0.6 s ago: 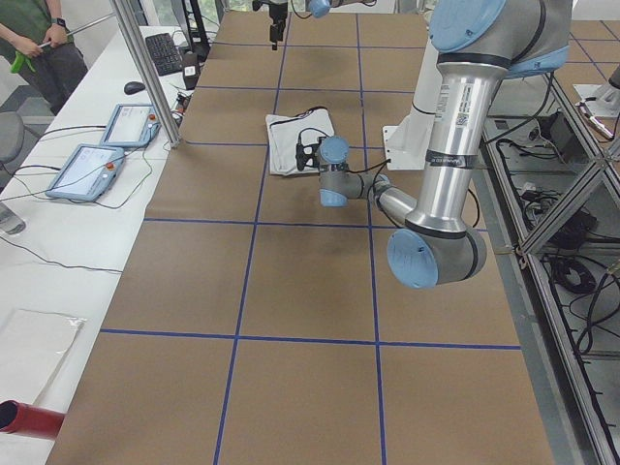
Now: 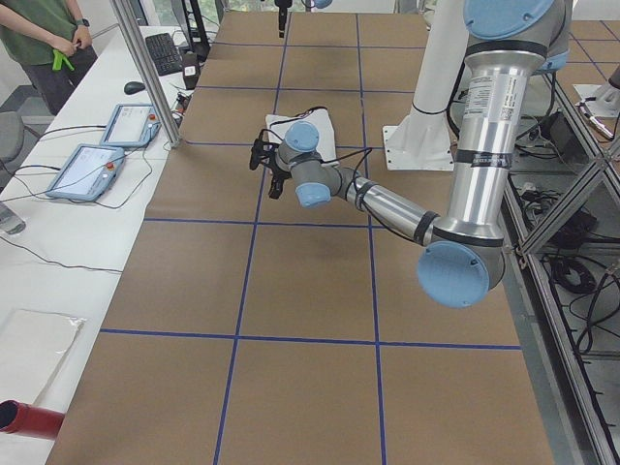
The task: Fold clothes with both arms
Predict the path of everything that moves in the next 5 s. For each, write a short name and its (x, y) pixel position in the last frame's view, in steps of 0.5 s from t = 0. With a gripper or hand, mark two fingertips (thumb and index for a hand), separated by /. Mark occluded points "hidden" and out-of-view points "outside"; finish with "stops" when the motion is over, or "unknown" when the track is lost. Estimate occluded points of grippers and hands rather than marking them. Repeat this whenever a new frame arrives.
human hand on the left: (76, 48)/(72, 54) (66, 57)/(62, 63) (56, 65)/(53, 72) (49, 69)/(45, 77) (44, 72)/(41, 80) (44, 72)/(40, 80) (44, 72)/(40, 80) (43, 72)/(39, 80) (43, 72)/(39, 81) (44, 77)/(41, 86) (46, 88)/(44, 96)
human hand (with wristwatch) on the right: (75, 42)/(79, 48) (60, 47)/(65, 54) (46, 53)/(52, 59) (41, 57)/(46, 64) (38, 60)/(43, 66) (38, 60)/(43, 66) (38, 59)/(43, 66) (37, 59)/(42, 67) (37, 60)/(42, 67) (41, 60)/(46, 67) (48, 60)/(52, 66)
robot's left gripper: (270, 195)/(275, 170) (231, 238)/(245, 216) (227, 288)/(251, 266) (251, 335)/(273, 308) (260, 345)/(274, 313) (263, 338)/(276, 305) (263, 339)/(276, 307) stops
robot's right gripper: (283, 38)/(284, 28) (292, 20)/(291, 10) (312, 7)/outside (318, 4)/outside (319, 7)/outside (319, 7)/outside (319, 7)/outside (318, 6)/outside (313, 5)/outside (308, 7)/outside (307, 7)/outside

